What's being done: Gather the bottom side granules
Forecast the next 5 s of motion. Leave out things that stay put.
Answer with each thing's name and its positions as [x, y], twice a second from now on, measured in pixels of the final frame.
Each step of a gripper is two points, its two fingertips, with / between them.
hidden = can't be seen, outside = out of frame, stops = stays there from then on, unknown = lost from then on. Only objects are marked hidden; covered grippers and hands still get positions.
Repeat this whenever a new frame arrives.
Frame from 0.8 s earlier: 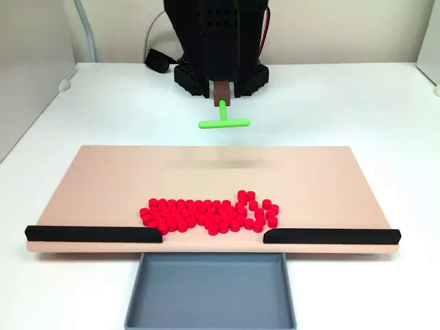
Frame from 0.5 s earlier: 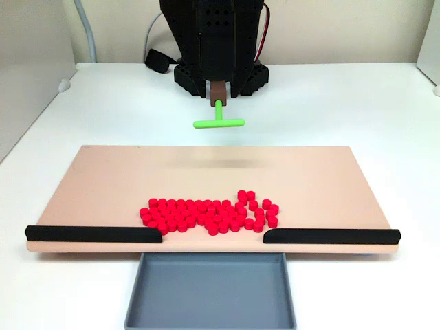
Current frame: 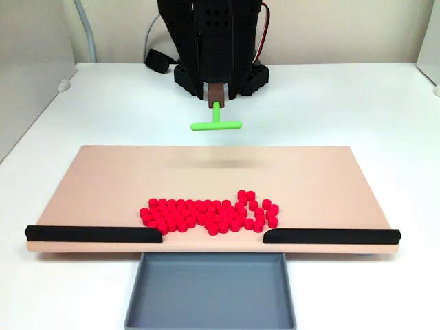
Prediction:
green T-shaped pusher with brown handle: [217, 110] [217, 110] [216, 110] [217, 110] [217, 113] [239, 135] [242, 149] [244, 163] [247, 170] [250, 177] [253, 183]
gripper: [206, 98]/[216, 98] [206, 98]/[216, 99] [206, 98]/[215, 98] [206, 98]/[217, 99] [207, 101]/[218, 101] [230, 120]/[239, 120] [238, 144]/[246, 144] [237, 155]/[246, 155] [238, 162]/[246, 162] [240, 175]/[250, 175] [241, 181]/[250, 182]

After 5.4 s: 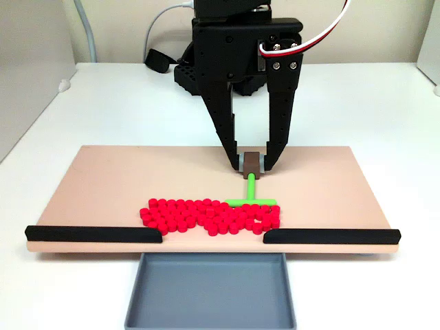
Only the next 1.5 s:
green T-shaped pusher with brown handle: [251, 183] [245, 152] [228, 122] [211, 114]
gripper: [244, 178]/[254, 179] [251, 155]/[260, 156] [219, 106]/[228, 107] [200, 103]/[210, 103]

